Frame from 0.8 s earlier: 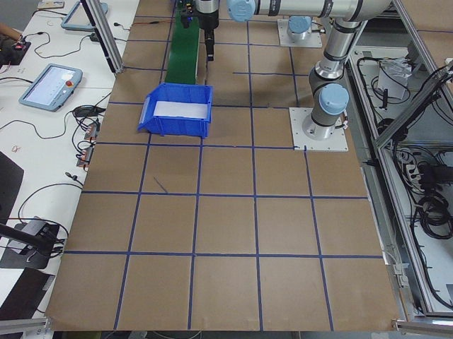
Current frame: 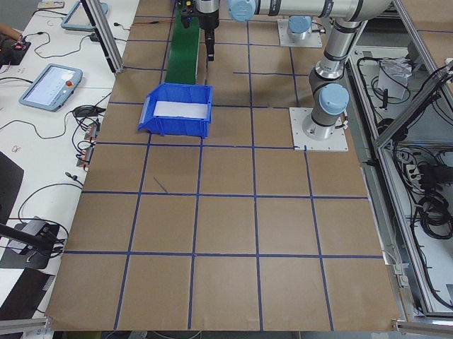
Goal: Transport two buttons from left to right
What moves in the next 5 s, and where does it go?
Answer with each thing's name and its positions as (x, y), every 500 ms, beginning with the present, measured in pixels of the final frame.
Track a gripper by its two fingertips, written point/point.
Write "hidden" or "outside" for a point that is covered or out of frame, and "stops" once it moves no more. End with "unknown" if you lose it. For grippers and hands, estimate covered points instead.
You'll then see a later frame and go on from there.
robot's right gripper: (196, 10)/(182, 9) (196, 11)/(183, 10) (193, 11)/(185, 10) outside outside outside outside outside outside outside outside

